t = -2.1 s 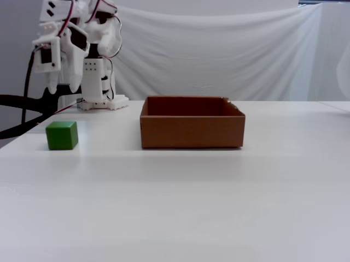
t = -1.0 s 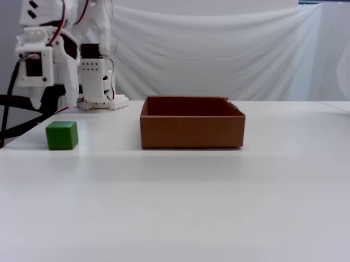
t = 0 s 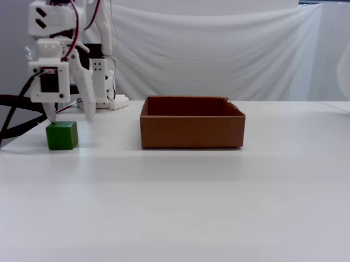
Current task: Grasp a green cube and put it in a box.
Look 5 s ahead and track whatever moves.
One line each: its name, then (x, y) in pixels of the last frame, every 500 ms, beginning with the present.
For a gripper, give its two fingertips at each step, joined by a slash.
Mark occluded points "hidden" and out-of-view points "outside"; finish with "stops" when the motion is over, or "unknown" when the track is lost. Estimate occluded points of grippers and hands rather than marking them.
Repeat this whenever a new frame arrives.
green cube: (62, 135) (62, 135) (62, 135) (64, 135) (65, 135) (69, 122) (88, 98) (152, 78) (183, 103) (186, 120) (185, 121)
white robot gripper: (52, 122)/(90, 122) (49, 115)/(85, 114) (43, 118)/(79, 118) (46, 127)/(78, 128) (49, 136)/(77, 138) (53, 124)/(81, 126) (72, 101)/(100, 102) (140, 81)/(166, 79) (170, 104)/(195, 105) (173, 121)/(199, 122) (171, 122)/(200, 123)

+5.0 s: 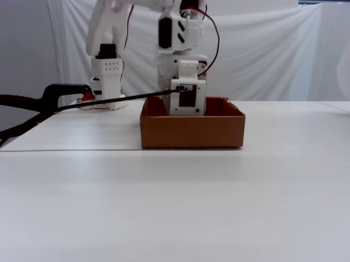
white robot gripper: (171, 122)/(200, 123) (113, 89)/(136, 88) (77, 75)/(96, 73) (75, 89)/(91, 86) (73, 103)/(86, 100) (72, 109)/(84, 105) stops

